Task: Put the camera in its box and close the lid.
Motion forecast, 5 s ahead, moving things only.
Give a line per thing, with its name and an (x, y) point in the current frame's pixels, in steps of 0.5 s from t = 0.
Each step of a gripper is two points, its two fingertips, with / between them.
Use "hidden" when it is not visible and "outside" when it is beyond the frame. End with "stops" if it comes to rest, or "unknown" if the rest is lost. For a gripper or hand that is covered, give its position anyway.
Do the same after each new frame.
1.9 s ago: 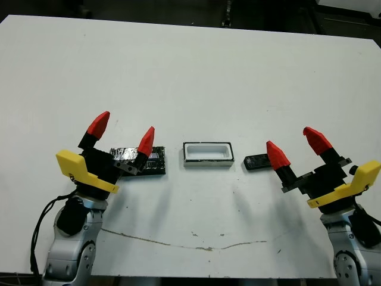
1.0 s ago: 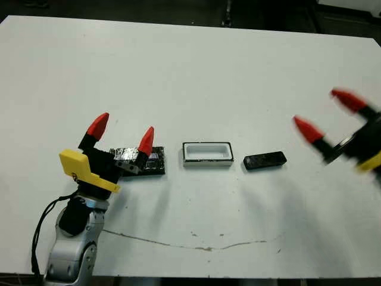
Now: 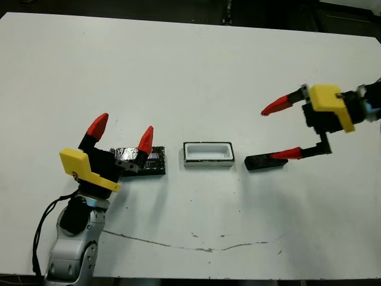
small black camera: (266, 161) (266, 161) (266, 161) (266, 161) (266, 153) (270, 113) (246, 84) (219, 105) (209, 123) (210, 134) (210, 138)
right gripper: (270, 156)/(262, 114) (263, 167)/(255, 129) (256, 177)/(250, 142) (252, 177)/(248, 150) (249, 161)/(248, 146) (250, 120)/(252, 108) (224, 91)/(229, 78) (198, 113)/(203, 100) (190, 133)/(194, 119) (191, 143)/(195, 129) (191, 147)/(195, 133)

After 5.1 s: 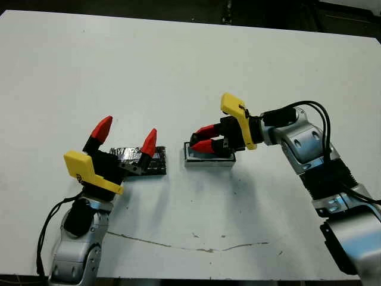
small black camera: (210, 138) (211, 143) (211, 146) (210, 149) (210, 151) stops
left gripper: (111, 116)/(155, 129) (111, 117)/(155, 129) (111, 117)/(155, 129) (111, 117)/(155, 129) (111, 117)/(155, 130) (112, 114)/(153, 132) (116, 98)/(142, 141) (128, 107)/(142, 153) (141, 122)/(144, 165) (147, 132)/(146, 173) (146, 140)/(143, 181)
right gripper: (190, 148)/(195, 134) (193, 152)/(196, 137) (194, 156)/(196, 140) (206, 149)/(209, 127) (226, 137)/(233, 103) (248, 130)/(258, 92) (278, 145)/(293, 134) (287, 147)/(299, 142) (292, 145)/(297, 142) (294, 144)/(298, 142) (295, 143)/(298, 141)

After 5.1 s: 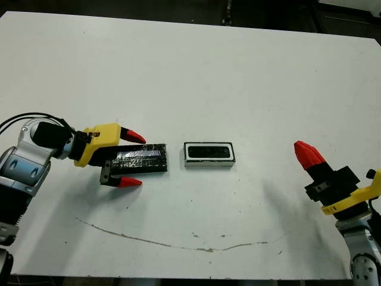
glossy black box lid: (139, 159) (139, 159) (142, 157) (157, 145) (169, 146) (180, 148) (190, 150) (196, 151) (203, 152) (215, 153) (218, 154)
left gripper: (146, 142)/(142, 183) (144, 145)/(143, 179) (146, 145)/(147, 170) (158, 133)/(162, 158) (170, 135)/(174, 159) (182, 137)/(185, 160) (192, 138)/(195, 162) (199, 139)/(203, 164) (206, 141)/(211, 166) (218, 140)/(223, 166) (223, 140)/(225, 168)

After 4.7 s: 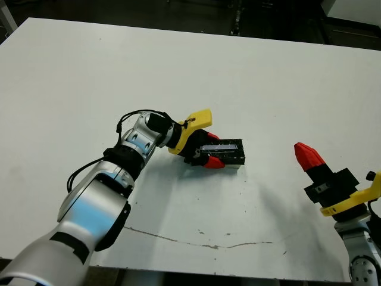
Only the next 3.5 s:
left gripper: (220, 140)/(225, 166) (226, 139)/(226, 169) (219, 137)/(224, 169) (203, 135)/(212, 168) (151, 132)/(164, 162) (118, 118)/(145, 135) (123, 123)/(143, 129) (129, 128)/(141, 131)

